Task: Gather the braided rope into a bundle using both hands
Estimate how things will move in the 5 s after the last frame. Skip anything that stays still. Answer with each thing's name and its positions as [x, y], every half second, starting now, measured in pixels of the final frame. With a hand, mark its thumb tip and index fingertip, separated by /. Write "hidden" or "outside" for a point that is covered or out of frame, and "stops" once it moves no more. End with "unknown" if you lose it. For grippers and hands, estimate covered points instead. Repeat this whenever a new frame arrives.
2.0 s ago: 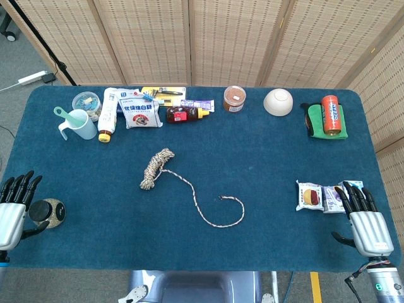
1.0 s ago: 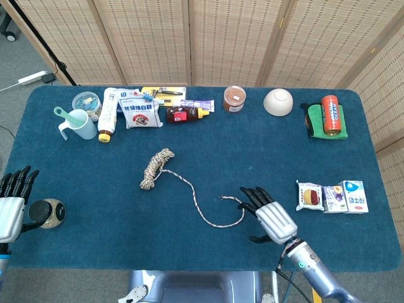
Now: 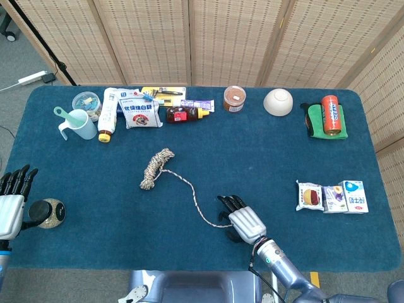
braided rope: [173, 179] [173, 179] [173, 179] [173, 179] [173, 178] [173, 177] [174, 175] [175, 174] [176, 174] [178, 174] [180, 174]
left robot hand: [45, 220]/[38, 169] [44, 220]/[38, 169] [44, 220]/[37, 169] [43, 220]/[36, 169] [47, 217]/[40, 168] [68, 205]/[58, 160] [103, 193]/[103, 147] [146, 194]/[147, 151] [156, 188]/[155, 148] [153, 185]/[151, 145] [151, 186]/[149, 149]
right robot hand: [226, 232]/[220, 220] [225, 230]/[221, 223] [225, 230]/[223, 225] [225, 229]/[223, 225] [225, 225]/[224, 221] [228, 217]/[227, 212] [237, 203]/[236, 198] [243, 199]/[242, 194] [251, 195]/[250, 191] [252, 195]/[252, 190] [254, 194]/[254, 189]

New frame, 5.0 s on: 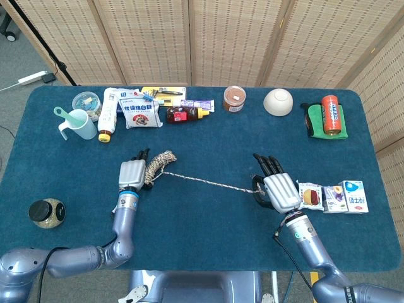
braided rope: [180, 174] [182, 176] [183, 172] [189, 176] [196, 184] [199, 188] [202, 189] [203, 188] [201, 184] [200, 172] [199, 164]
left robot hand: [151, 186]/[149, 149] [153, 186]/[153, 165] [155, 177]/[157, 158] [163, 180]/[169, 163] [176, 191]/[185, 174] [183, 200]/[193, 184] [184, 204]/[194, 188] [182, 204]/[192, 187] [184, 196]/[192, 179] [186, 181]/[190, 164] [185, 171]/[189, 154]
right robot hand: [254, 194]/[254, 189] [255, 193]/[255, 189] [253, 194]/[254, 189] [243, 185]/[243, 180] [224, 172]/[224, 167] [212, 147]/[213, 142] [221, 131]/[222, 126] [238, 136]/[239, 132] [241, 157]/[241, 152] [238, 177]/[238, 173] [236, 193]/[236, 188]

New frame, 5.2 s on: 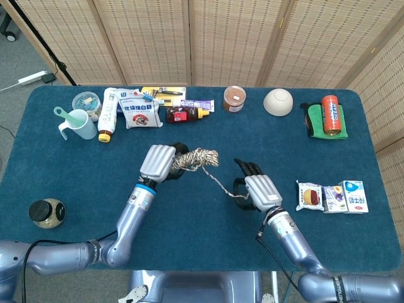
braided rope: [198, 163] [199, 167] [204, 179] [208, 190] [208, 189] [208, 185] [208, 178] [206, 178] [206, 179] stops
left robot hand: [184, 169]/[188, 153] [185, 172]/[191, 156] [189, 184]/[198, 168] [193, 195]/[204, 180] [194, 192]/[205, 177] [195, 185]/[205, 171] [194, 178]/[204, 164] [194, 180]/[201, 165] [196, 183]/[202, 167] [197, 185]/[201, 168] [194, 187]/[198, 168]
right robot hand: [235, 198]/[235, 193] [224, 202]/[223, 198] [212, 190]/[212, 185] [210, 170]/[208, 165] [214, 174]/[211, 168] [219, 185]/[214, 178] [221, 195]/[218, 187] [213, 195]/[213, 188] [211, 193]/[210, 186] [215, 193]/[213, 179] [221, 195]/[220, 170]

